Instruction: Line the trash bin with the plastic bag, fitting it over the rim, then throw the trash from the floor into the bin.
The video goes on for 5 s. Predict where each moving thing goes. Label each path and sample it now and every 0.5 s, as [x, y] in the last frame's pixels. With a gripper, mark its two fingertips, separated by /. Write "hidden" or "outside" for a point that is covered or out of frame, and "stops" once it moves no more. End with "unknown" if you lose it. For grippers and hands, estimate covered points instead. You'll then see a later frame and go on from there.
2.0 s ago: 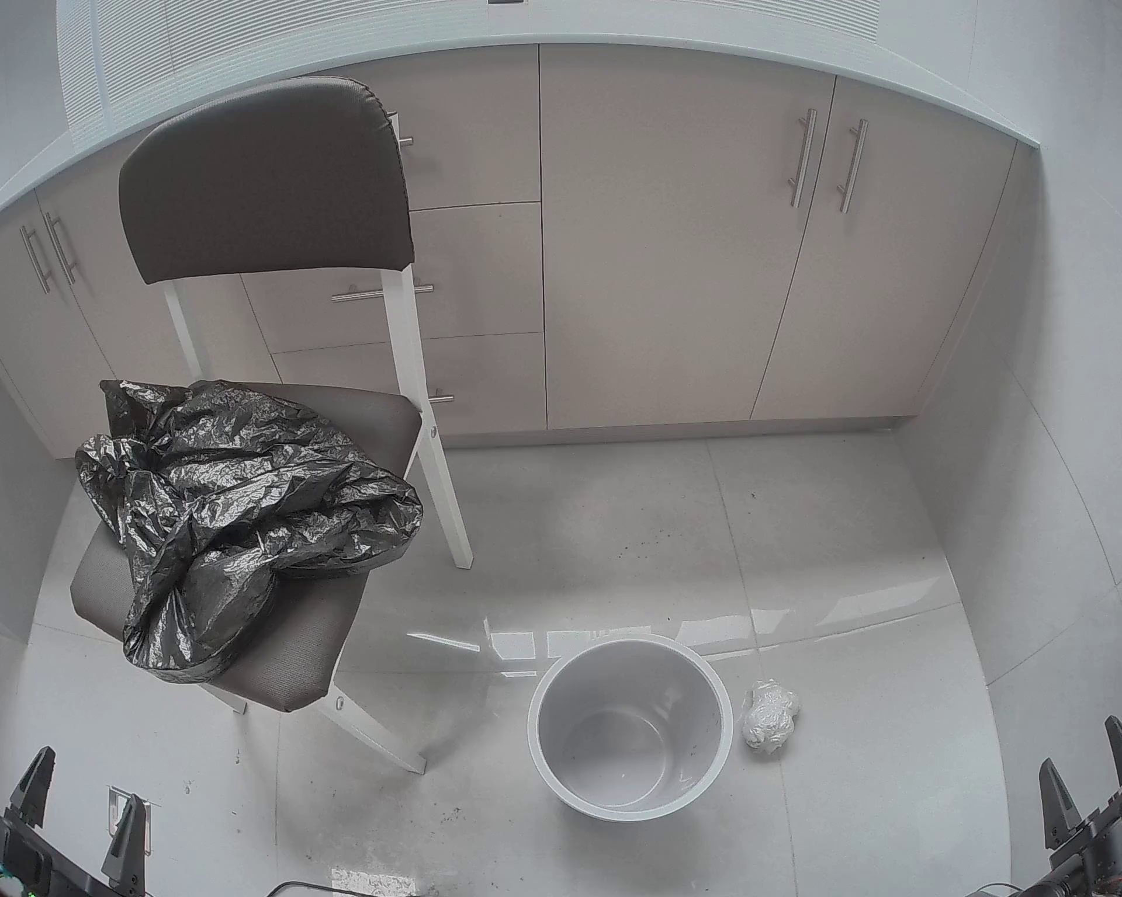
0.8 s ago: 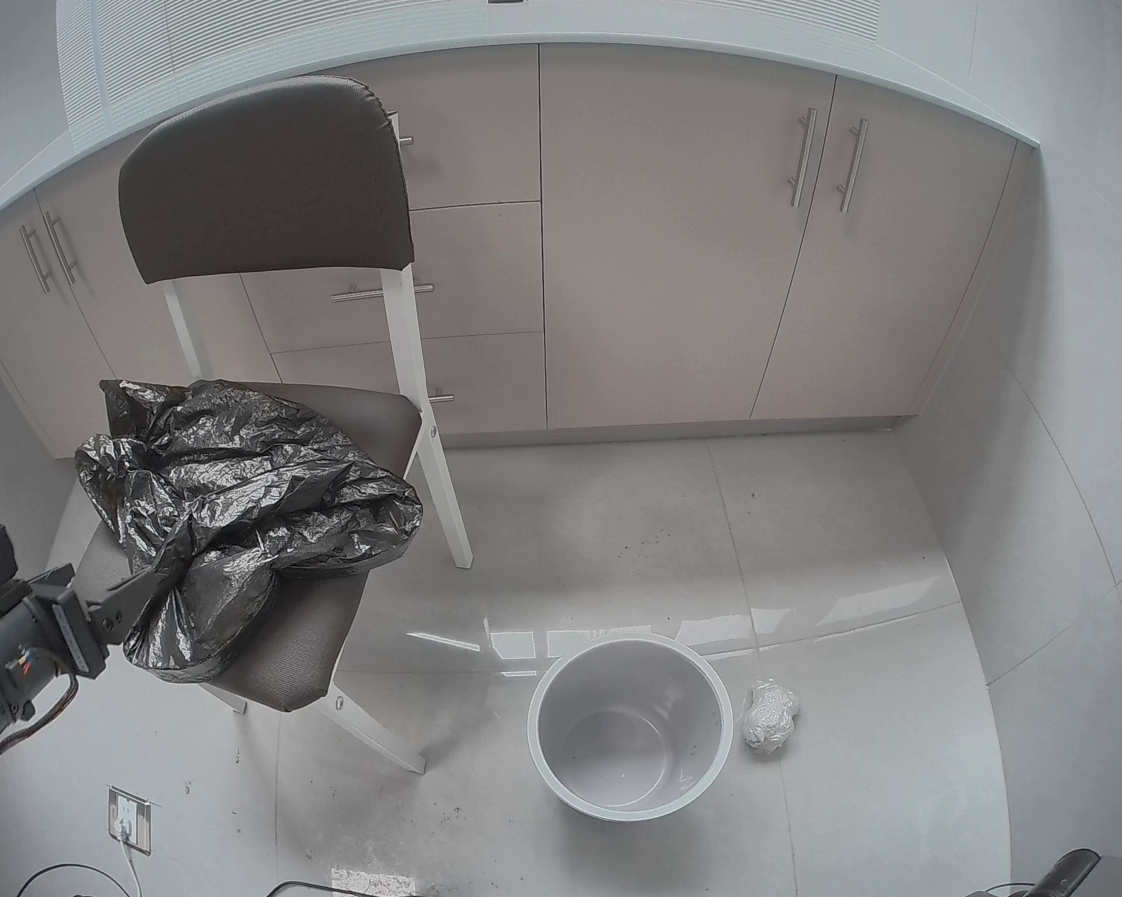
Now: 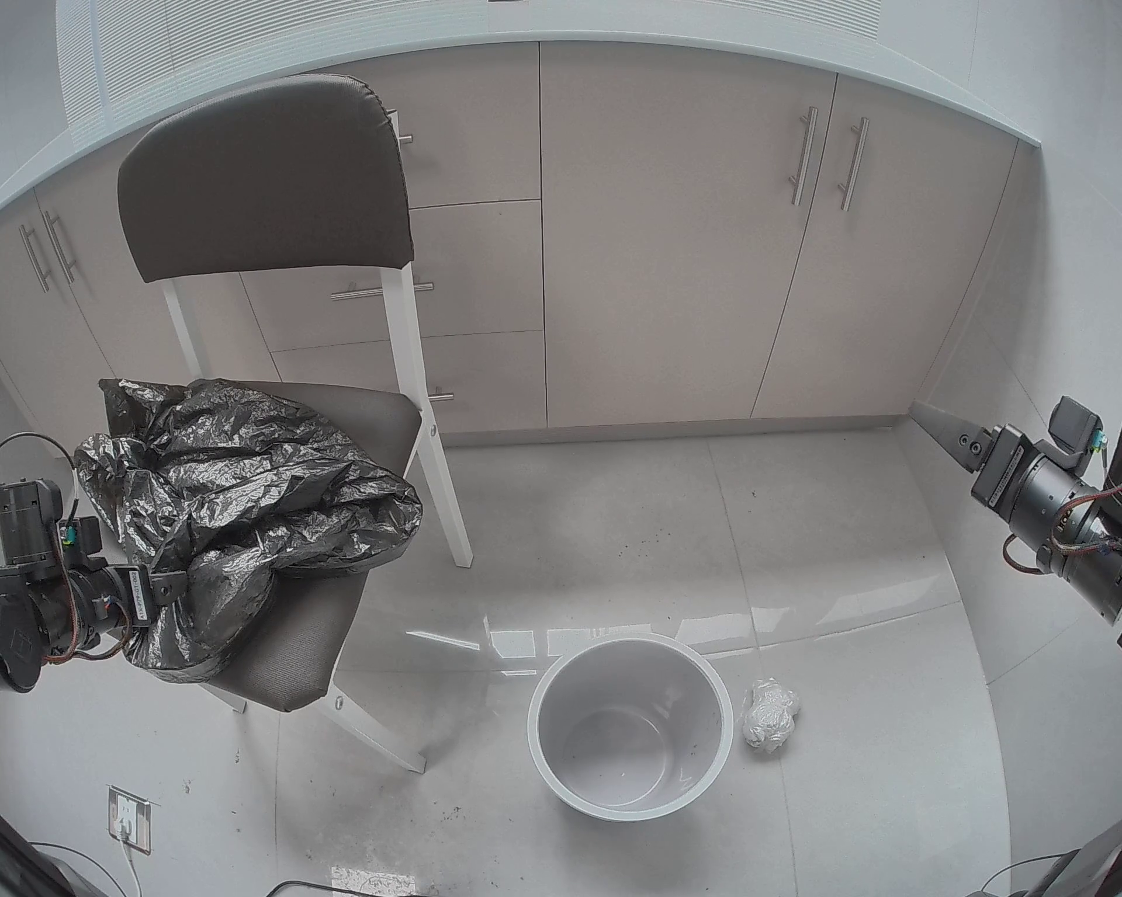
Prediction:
black plastic bag: [235, 513] [235, 513] [233, 513] [271, 536] [339, 555] [491, 538] [476, 558] [461, 578] [466, 575] [508, 573] [561, 593]
robot's left gripper: [112, 576]/[181, 575] [130, 584]/[196, 583] [162, 583]/[166, 582] [191, 565]/[194, 564] [309, 539]/[312, 538] [363, 452]/[365, 448] [392, 469]/[394, 466] [396, 488]/[397, 485] [395, 490]/[397, 487] [418, 517]/[420, 515] [531, 579]/[535, 578]
robot's right gripper: [917, 403]/[967, 441] [903, 419]/[955, 455] [890, 427]/[943, 462] [886, 430]/[940, 465] [852, 462]/[909, 488] [677, 613]/[753, 594] [627, 671]/[708, 639] [628, 631]/[710, 609] [672, 632]/[681, 630] [713, 603]/[717, 602] [785, 549]/[788, 548]

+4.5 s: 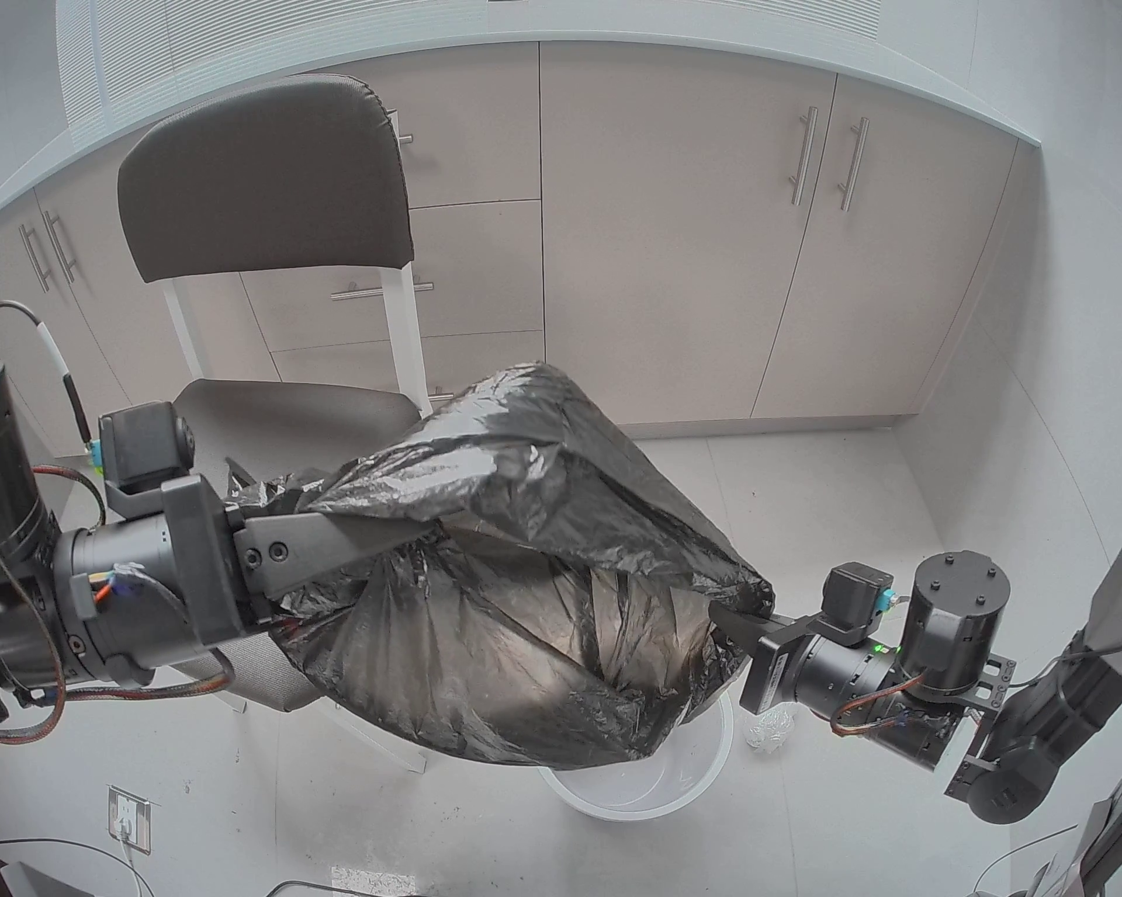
black plastic bag: [508, 573] [561, 593] [614, 613] [650, 636] [627, 667] [628, 684] [657, 713] [682, 722] [677, 724] [647, 724] [635, 736]
robot's left gripper: [418, 517]/[420, 515] [531, 579]/[535, 578] [579, 679]/[583, 678] [582, 707]/[586, 706] [579, 729]/[582, 728] [585, 741]/[589, 740] [606, 764]/[610, 764] [626, 766]/[629, 765] [632, 768]/[636, 767] [606, 760]/[610, 759] [581, 730]/[585, 729]
robot's right gripper: [713, 603]/[717, 602] [785, 549]/[788, 548] [799, 523]/[802, 523] [726, 591]/[730, 590] [685, 636]/[689, 635] [686, 665]/[690, 664] [731, 684]/[735, 683] [760, 691]/[763, 690] [750, 699]/[753, 698] [721, 712]/[724, 712] [715, 749]/[718, 748]

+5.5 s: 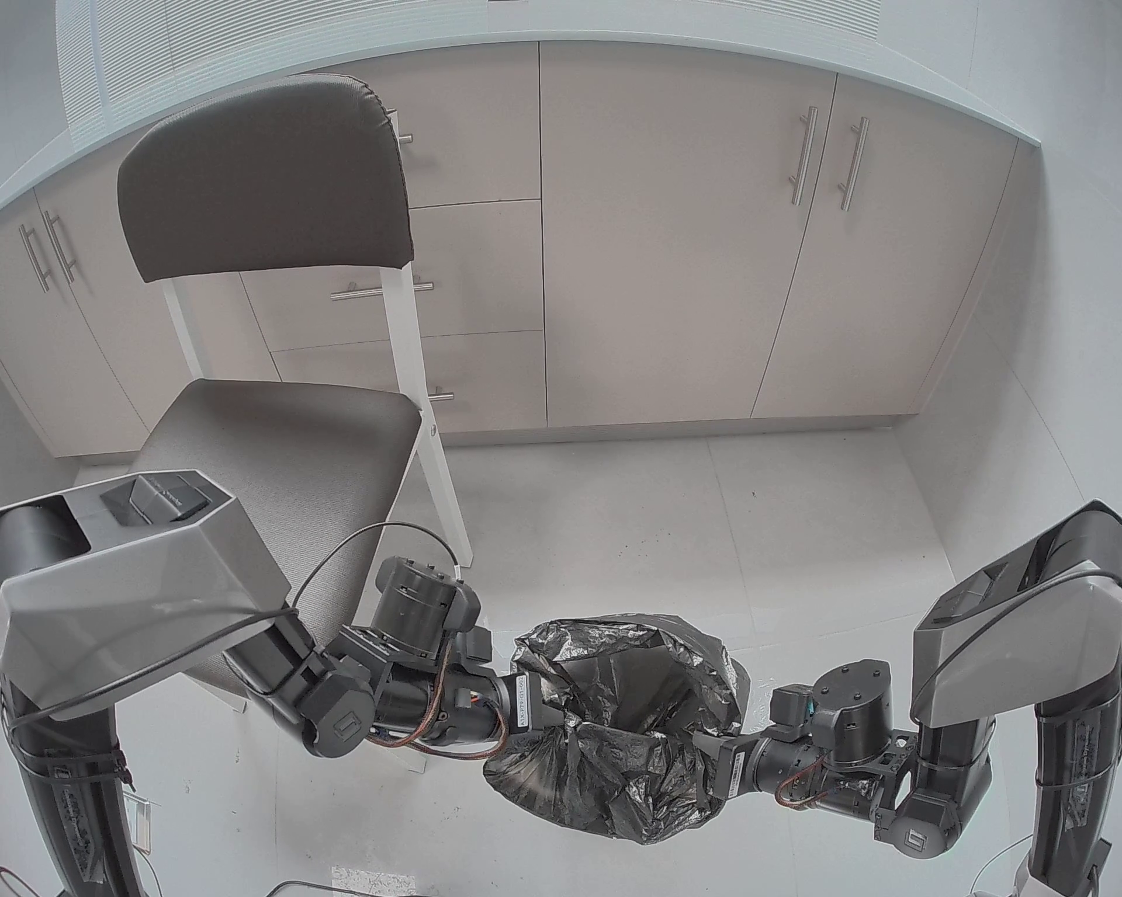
black plastic bag: [619, 725] [624, 731] [628, 738] [630, 747] [624, 750] [626, 748] [625, 745] [622, 737] stops
robot's left gripper: [558, 718]/[562, 717] [540, 693]/[545, 693] [553, 719]/[558, 719] [551, 729]/[556, 729] [549, 733]/[554, 733] [552, 729]/[557, 730] [552, 728]/[557, 728] [549, 716]/[553, 716] [550, 710]/[555, 710] [513, 703]/[587, 708] [478, 681]/[563, 686]
robot's right gripper: [697, 733]/[700, 732] [716, 732]/[719, 731] [737, 741]/[740, 740] [749, 736]/[752, 735] [716, 739]/[784, 723] [684, 690]/[755, 670] [651, 648]/[724, 628] [653, 622]/[724, 607] stops

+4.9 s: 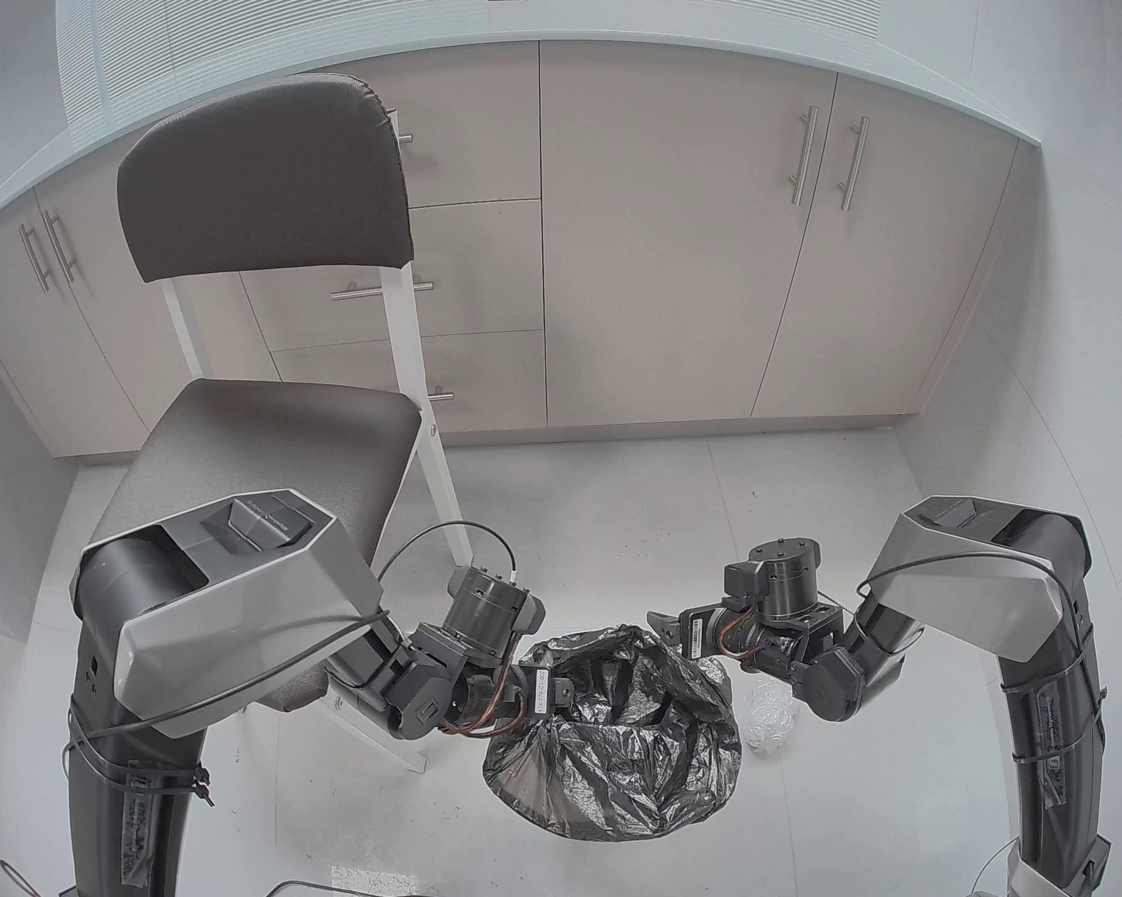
robot's left gripper: [485, 684]/[569, 689] [469, 675]/[553, 675] [460, 669]/[543, 667] [457, 669]/[538, 666] [457, 669]/[538, 665] [459, 668]/[539, 662] [459, 670]/[539, 664] [463, 683]/[545, 677] [484, 707]/[569, 702] stops
robot's right gripper: [653, 612]/[723, 598] [640, 639]/[711, 622] [650, 644]/[719, 626] [667, 623]/[736, 608] [674, 612]/[742, 598] [673, 622]/[740, 607] [704, 659]/[774, 641] [723, 685]/[791, 667] [747, 711]/[815, 691] [757, 700]/[825, 682] [756, 682]/[823, 667]

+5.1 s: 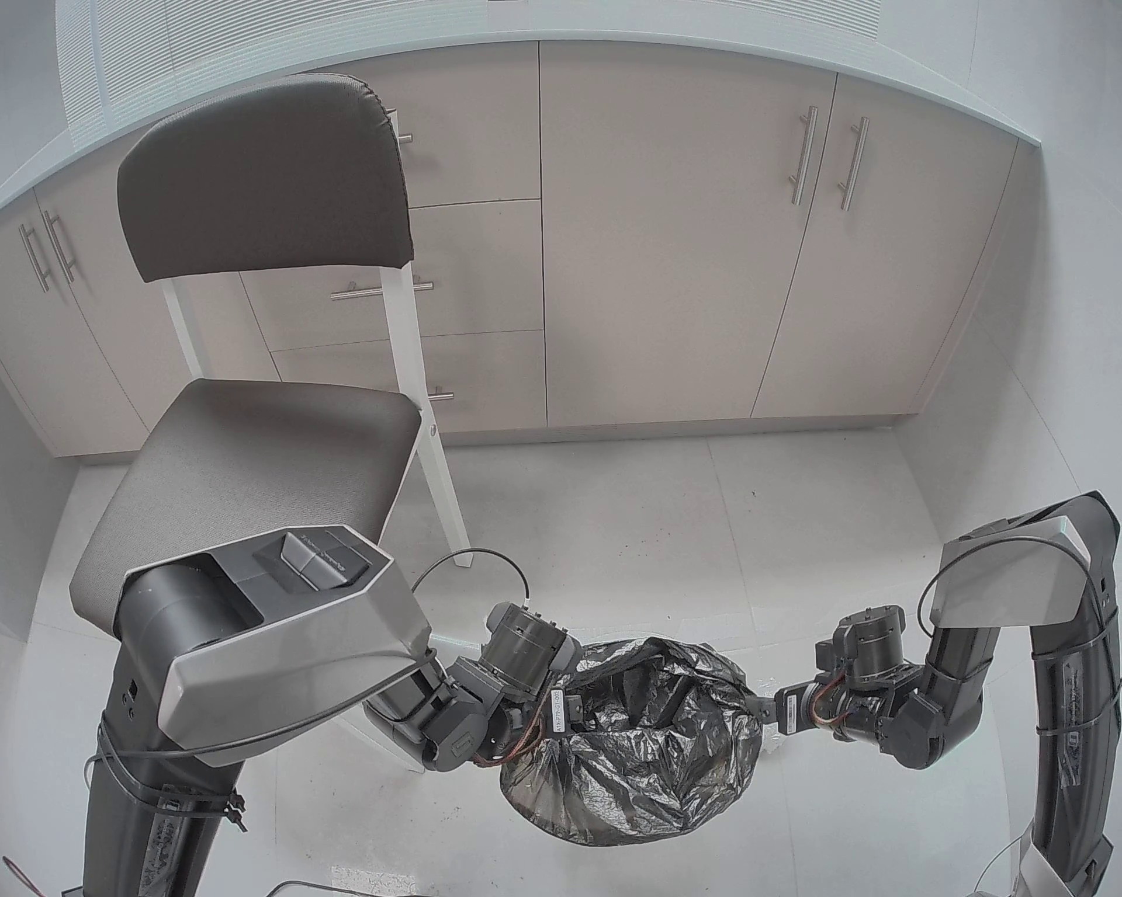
robot's left gripper: [487, 708]/[573, 704] [476, 694]/[560, 687] [454, 666]/[535, 654] [455, 669]/[536, 658] [456, 672]/[537, 662] [457, 673]/[538, 664] [458, 675]/[539, 666] [459, 677]/[540, 668] [464, 683]/[546, 675] stops
robot's right gripper: [752, 695]/[820, 678] [736, 677]/[805, 659] [703, 661]/[770, 642] [655, 651]/[721, 627] [647, 637]/[713, 615] [655, 620]/[720, 602] [653, 628]/[718, 609] [693, 691]/[759, 667] [716, 706]/[783, 682] [734, 698]/[800, 677] [749, 705]/[815, 688]

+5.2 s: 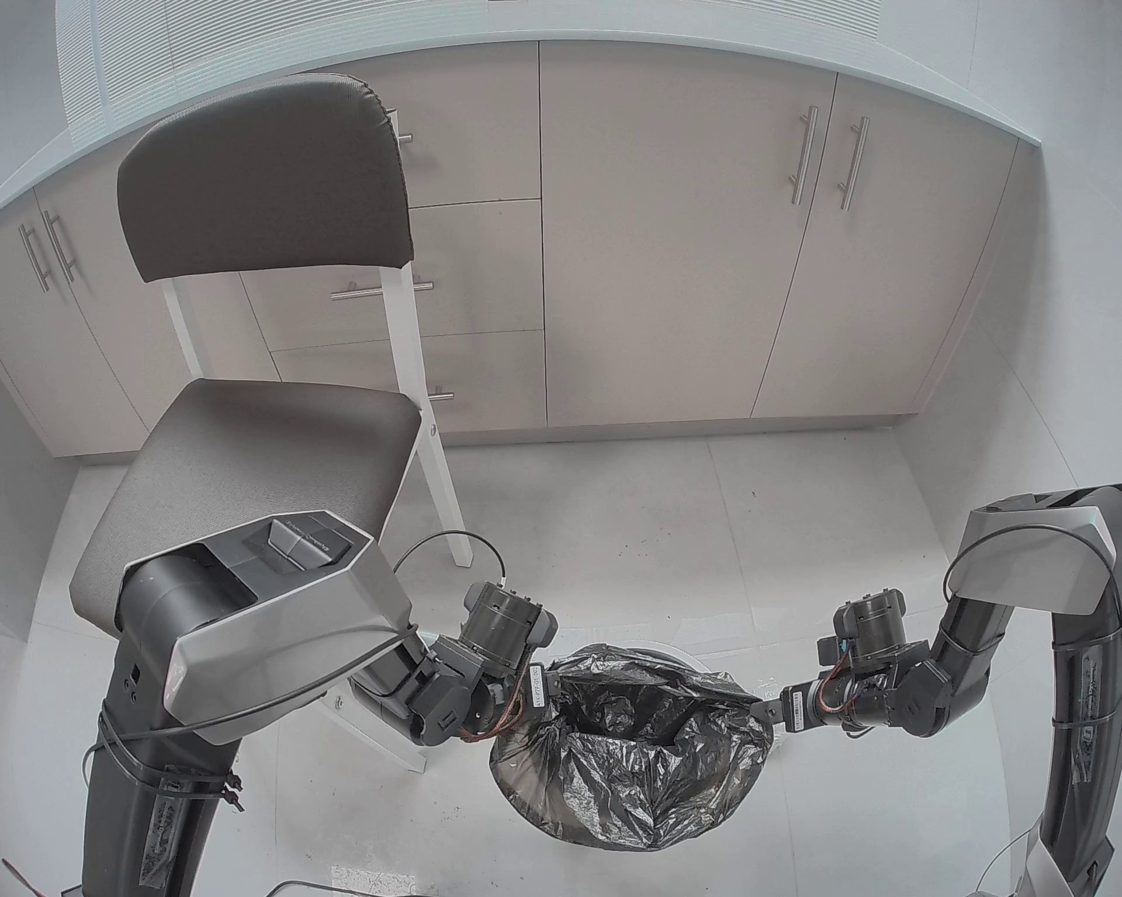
robot's right gripper: [756, 705]/[822, 689] [759, 714]/[825, 697] [742, 672]/[807, 648] [683, 655]/[749, 628] [641, 667]/[708, 636] [638, 669]/[704, 638] [650, 635]/[715, 609] [653, 629]/[717, 605] [661, 641]/[727, 616] [695, 661]/[761, 636] [712, 658]/[777, 636]

